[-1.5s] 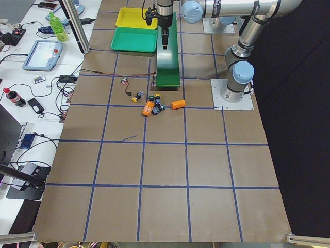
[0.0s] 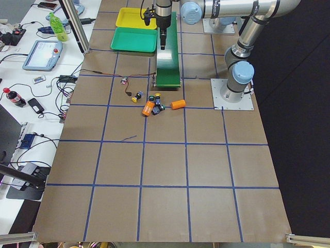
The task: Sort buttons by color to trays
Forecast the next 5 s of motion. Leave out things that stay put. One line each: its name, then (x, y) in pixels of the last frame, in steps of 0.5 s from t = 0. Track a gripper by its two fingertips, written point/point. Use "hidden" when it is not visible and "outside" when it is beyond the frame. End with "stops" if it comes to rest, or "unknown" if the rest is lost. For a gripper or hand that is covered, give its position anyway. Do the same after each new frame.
orange cylinder with white print: (148, 108) (148, 108) (148, 108) (148, 108) (148, 108) (147, 108) (146, 107) (147, 101) (153, 86) (159, 71) (163, 68)
robot's left gripper: (163, 50)/(163, 40) (162, 57)/(161, 47) (152, 83)/(152, 72) (145, 101)/(144, 90) (149, 107)/(145, 97) (152, 109)/(147, 99) (152, 108)/(149, 103) (152, 103)/(149, 97) (160, 82)/(156, 77) (166, 68)/(160, 63) (170, 64)/(164, 60)

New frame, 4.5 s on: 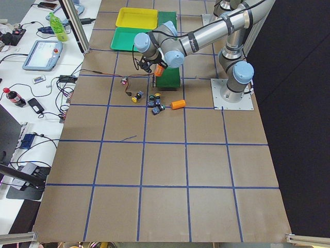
orange cylinder with white print: (159, 70) (163, 68) (165, 69) (165, 69) (165, 69) (165, 68) hidden hidden hidden hidden (165, 58)
robot's left gripper: (166, 67)/(161, 63) (170, 64)/(164, 59) (171, 64)/(164, 61) (171, 64)/(164, 61) (171, 64)/(164, 61) (170, 64)/(160, 60) (167, 78)/(157, 68) (171, 96)/(163, 85) (177, 104)/(170, 93) (181, 110)/(175, 100) (180, 110)/(173, 99)

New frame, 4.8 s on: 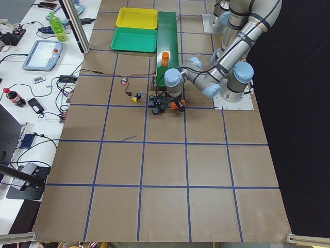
orange cylinder with white print: (165, 59) (165, 57) (165, 56) (166, 54) hidden hidden hidden hidden hidden (165, 43) (165, 42)
plain orange cylinder: (178, 104) (177, 104) (175, 103) (164, 96) (164, 85) (165, 74) (167, 75) hidden hidden hidden hidden
robot's left gripper: (181, 110)/(174, 100) (179, 109)/(173, 100) (175, 108)/(171, 102) (166, 101)/(161, 96) (163, 84)/(157, 80) (167, 78)/(161, 74) (171, 78)/(165, 73) (167, 77)/(157, 69) (161, 94)/(153, 84) (159, 109)/(152, 98) (160, 113)/(153, 103)

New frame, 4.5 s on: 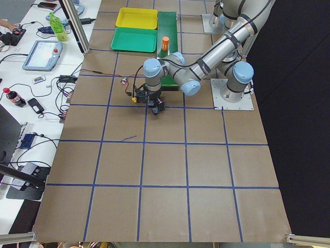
orange cylinder with white print: (165, 43) (165, 42) (165, 40) (165, 39) hidden hidden hidden (166, 33) (165, 31) (165, 29) (165, 28)
plain orange cylinder: hidden hidden hidden (167, 62) (167, 60) (167, 59) (167, 57) (167, 55) (167, 53) (167, 52) (167, 50)
green push button with black body: (158, 109) (159, 109) (159, 110) (159, 110) (159, 96) (159, 81) (161, 75) (165, 78) (166, 77) (166, 76) hidden
robot's left gripper: (160, 109)/(152, 99) (161, 113)/(153, 103) (161, 115)/(154, 106) (159, 114)/(157, 109) (156, 108)/(154, 103) (154, 84)/(153, 79) (165, 76)/(164, 71) (165, 80)/(166, 74) (163, 81)/(163, 70) (151, 82)/(151, 71) (139, 91)/(136, 80)

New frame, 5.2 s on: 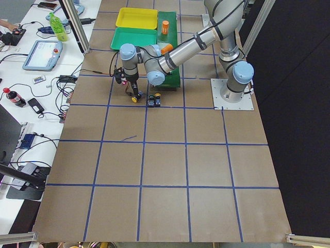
orange cylinder with white print: (165, 27) (165, 26) (165, 24) (165, 23) (165, 22) (165, 20) (165, 19) (165, 18) (165, 16) stops
plain orange cylinder: (167, 49) (167, 48) (167, 46) (167, 44) (167, 42) hidden hidden hidden hidden hidden (166, 34)
yellow push button with black body: (137, 97) (137, 96) (136, 95) (137, 90) (140, 80) (148, 76) (160, 74) (164, 74) hidden hidden hidden
robot's left gripper: (137, 94)/(134, 84) (138, 98)/(135, 87) (140, 99)/(136, 91) (136, 95)/(135, 92) (137, 84)/(136, 80) (155, 77)/(154, 73) (164, 76)/(163, 72) (166, 79)/(164, 71) (157, 82)/(155, 70) (149, 94)/(148, 82) (149, 102)/(149, 91)

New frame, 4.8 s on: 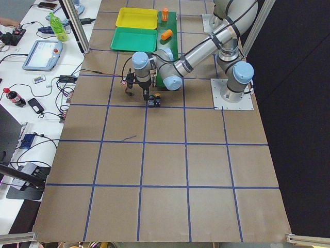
plain orange cylinder: (167, 35) (166, 33) (166, 32) (166, 30) (166, 29) (166, 27) (166, 26) (166, 24) (166, 23) (166, 21) (166, 20)
green push button with black body: (151, 101) (151, 101) (151, 101) (150, 99) (149, 94) (148, 89) (152, 85) (159, 81) (165, 77) (166, 75) (165, 74)
robot's left gripper: (148, 100)/(148, 88) (149, 105)/(149, 93) (150, 106)/(150, 95) (151, 107)/(151, 96) (150, 106)/(150, 97) (148, 97)/(145, 87) (159, 83)/(152, 76) (167, 77)/(159, 72) (168, 78)/(159, 72) (163, 77)/(153, 69) (156, 83)/(149, 73)
robot's right gripper: outside outside outside outside outside outside outside (170, 4)/outside (172, 11)/(172, 3) (172, 18)/(171, 11) (172, 19)/(171, 12)

